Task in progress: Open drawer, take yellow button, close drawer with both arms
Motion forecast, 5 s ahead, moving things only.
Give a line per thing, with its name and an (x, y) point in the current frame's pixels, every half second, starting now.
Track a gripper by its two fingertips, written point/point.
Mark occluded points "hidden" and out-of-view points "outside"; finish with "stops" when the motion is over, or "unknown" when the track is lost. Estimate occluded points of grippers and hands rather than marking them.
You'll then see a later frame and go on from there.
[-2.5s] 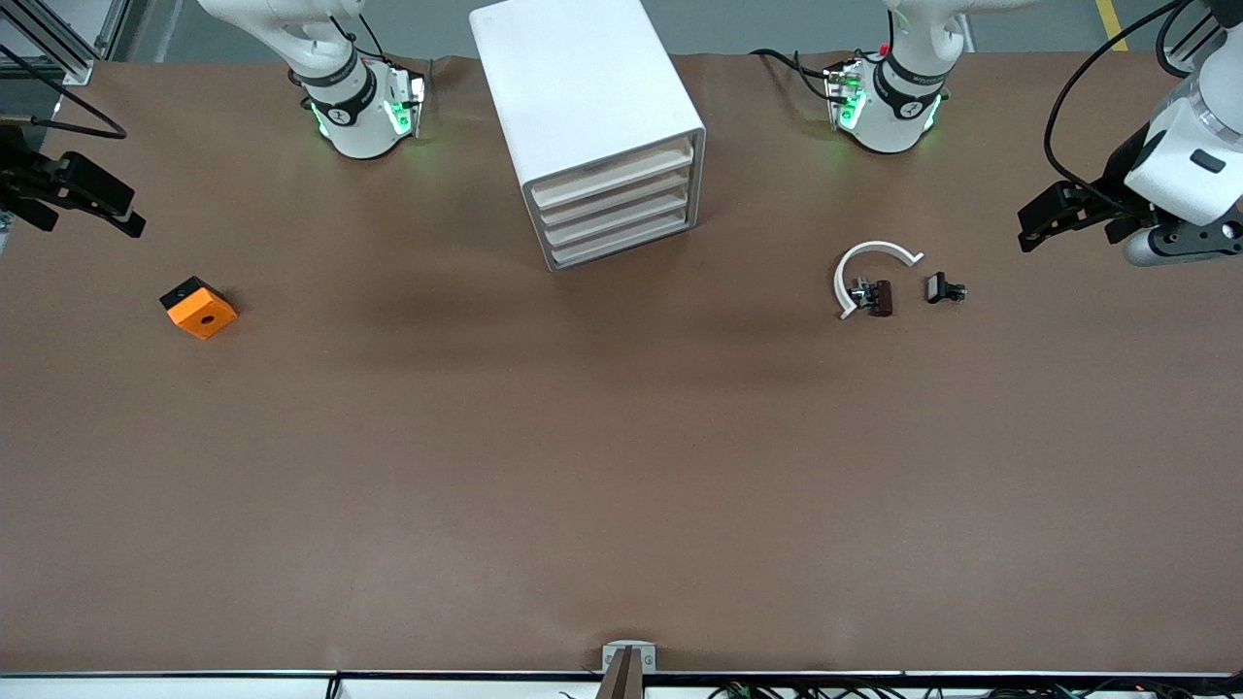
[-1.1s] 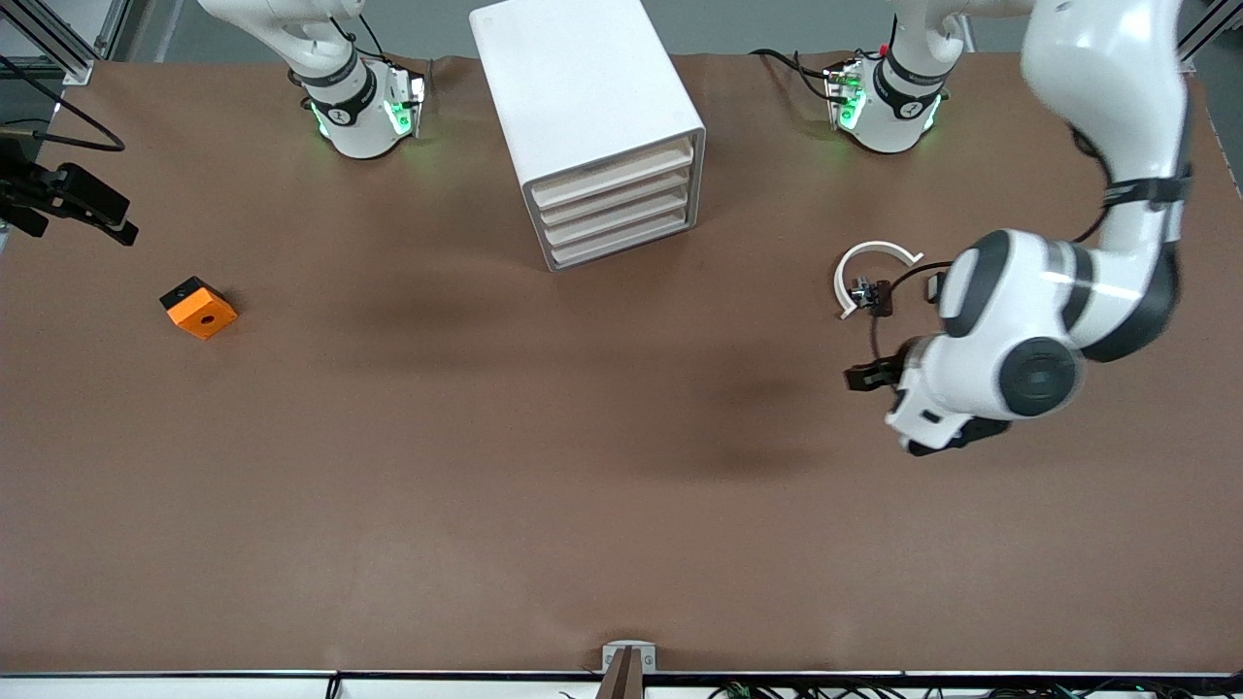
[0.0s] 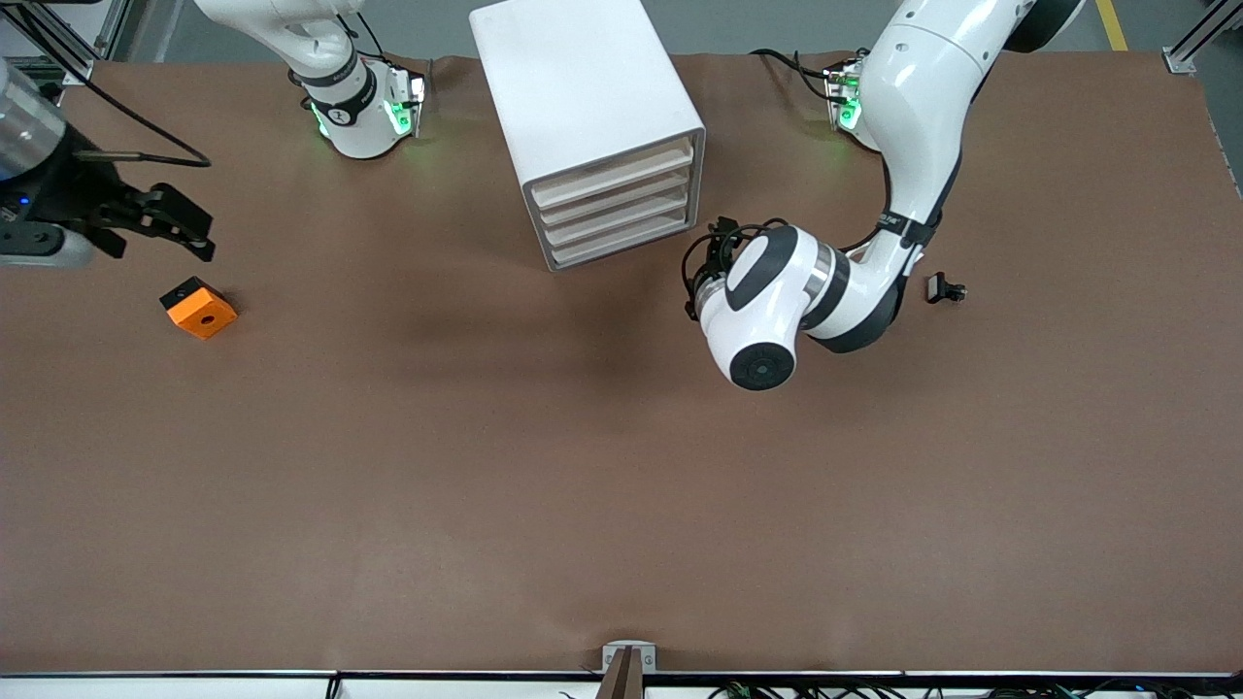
white drawer: (590, 117) (590, 117) (590, 117) (590, 117) (590, 117) (593, 121) (613, 168) (627, 199) (633, 216) stops
yellow button with black body: hidden hidden hidden hidden hidden hidden (620, 186) (634, 219) (639, 235) stops
robot's left gripper: (693, 278)/(711, 228) (653, 236)/(664, 186) (636, 223)/(635, 186) (633, 207)/(629, 176) (626, 181)/(624, 161) (626, 173)/(625, 167) (652, 222)/(651, 216) (663, 251)/(663, 244) (677, 288)/(676, 264) (699, 329)/(700, 278) (749, 375)/(762, 319)
robot's right gripper: (123, 251)/(206, 254) (214, 233)/(293, 238) (326, 211)/(401, 220) (351, 218)/(425, 227) (354, 221)/(427, 231) (362, 225)/(435, 234) (411, 217)/(480, 230) (500, 194)/(561, 221) (575, 191)/(622, 228) (599, 210)/(640, 250) (599, 221)/(637, 263)

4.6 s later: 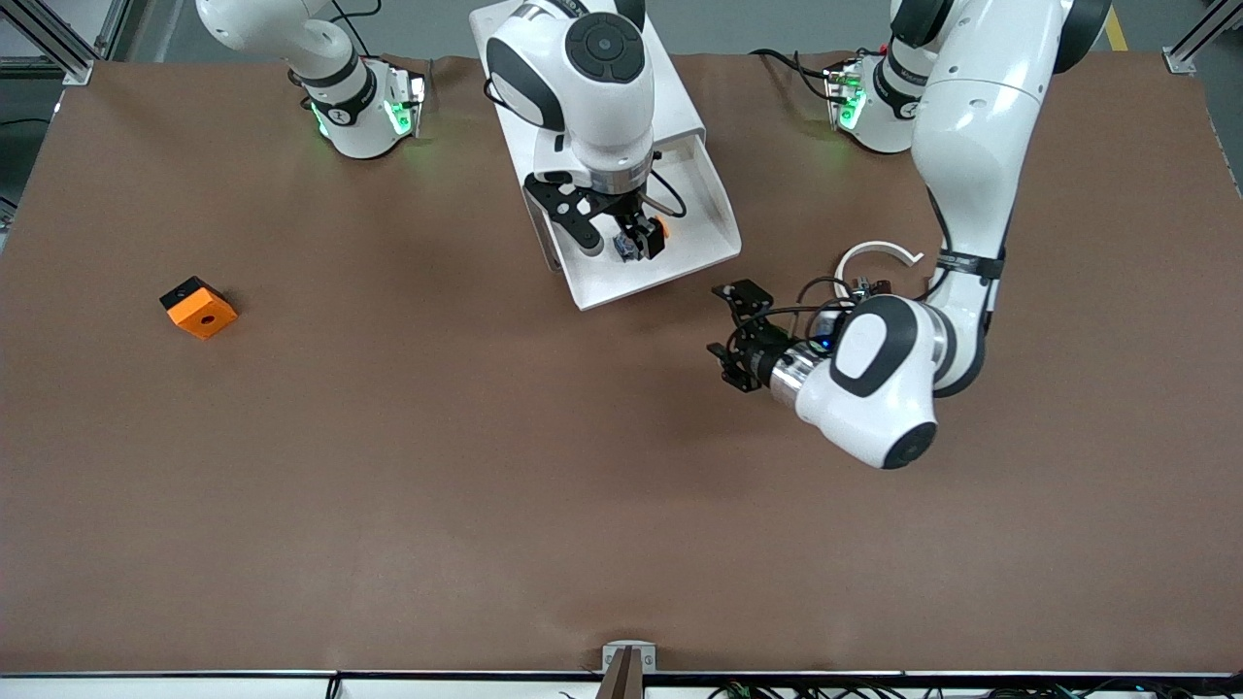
yellow button with black body: (639, 237) (641, 237) (644, 238) (640, 241) (591, 250) (468, 268) (357, 311) (247, 355) (220, 382) (248, 395) (254, 404)
robot's left gripper: (710, 341)/(714, 289) (760, 387)/(775, 331) (776, 420)/(798, 364) (795, 416)/(824, 362) (801, 412)/(846, 370) (771, 415)/(821, 379) (750, 426)/(801, 393) (722, 422)/(775, 394) (674, 388)/(729, 368) (644, 319)/(700, 306) (650, 295)/(706, 283)
robot's right gripper: (599, 212)/(640, 253) (603, 227)/(640, 268) (609, 236)/(640, 272) (621, 248)/(637, 267) (577, 256)/(596, 275) (429, 285)/(456, 297) (261, 356)/(290, 358) (188, 397)/(215, 397) (206, 415)/(230, 416) (230, 420)/(253, 421) (238, 423)/(260, 424)

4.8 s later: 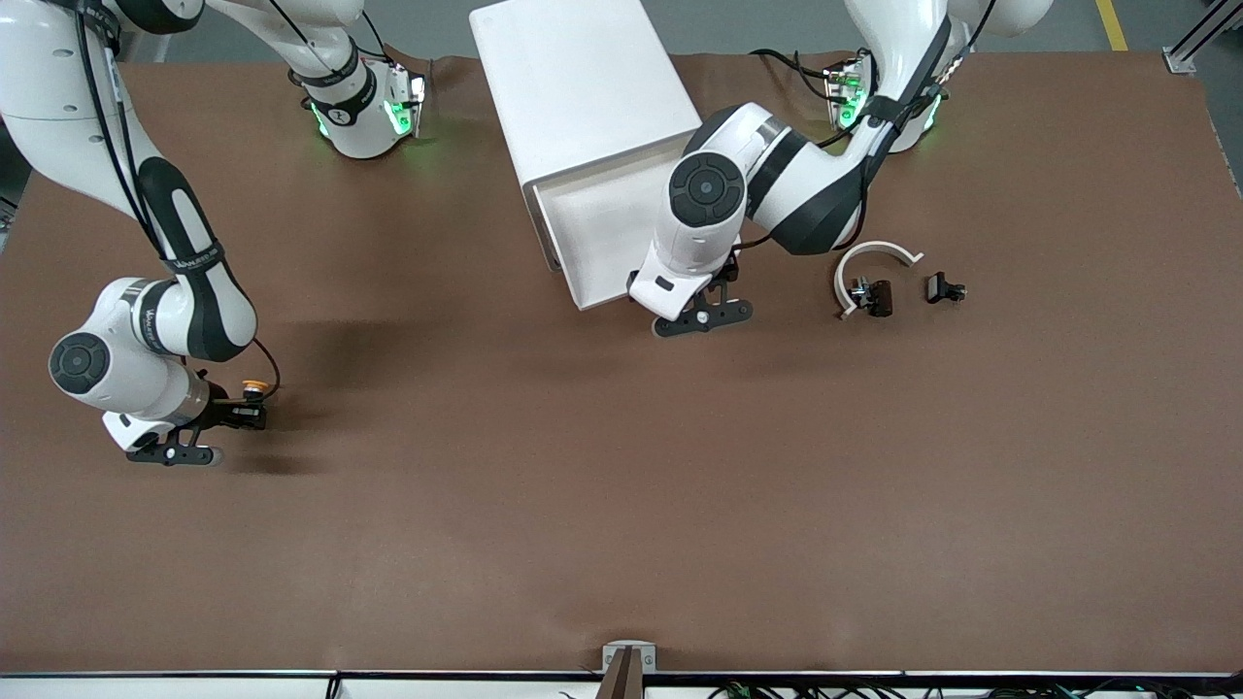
white drawer: (633, 217) (633, 217) (619, 190) (605, 153) (591, 117) stops
robot's left gripper: (649, 297)/(705, 285) (650, 295)/(705, 282) (629, 272)/(685, 263) (605, 235)/(660, 230) (588, 206)/(642, 204) (584, 199)/(638, 196) (625, 271)/(680, 257) (748, 375)/(804, 351) (873, 388)/(933, 360) (1013, 318)/(1089, 300) (1032, 257)/(1116, 243)
robot's right gripper: (235, 423)/(257, 424) (231, 423)/(265, 424) (205, 413)/(257, 415) (176, 375)/(237, 374) (87, 323)/(165, 321) (75, 301)/(154, 299) (53, 286)/(134, 285) stops

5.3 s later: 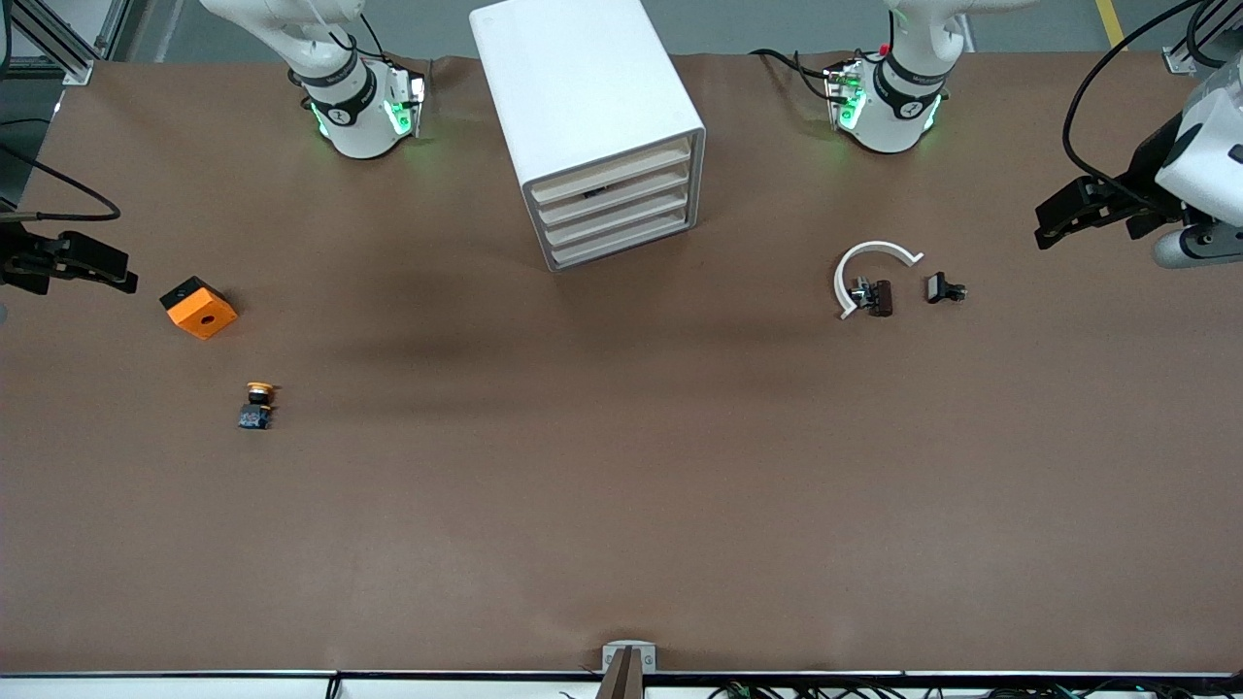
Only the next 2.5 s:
robot's left gripper: (1041, 242)/(1125, 232) (1039, 221)/(1122, 213) (1031, 205)/(1113, 197) (1032, 195)/(1114, 187) (1038, 200)/(1119, 191) (1025, 200)/(1107, 192)
robot's right gripper: (50, 286)/(132, 284) (51, 286)/(133, 285) (34, 286)/(118, 286) (24, 276)/(107, 277) (35, 269)/(117, 270) (23, 256)/(109, 256)

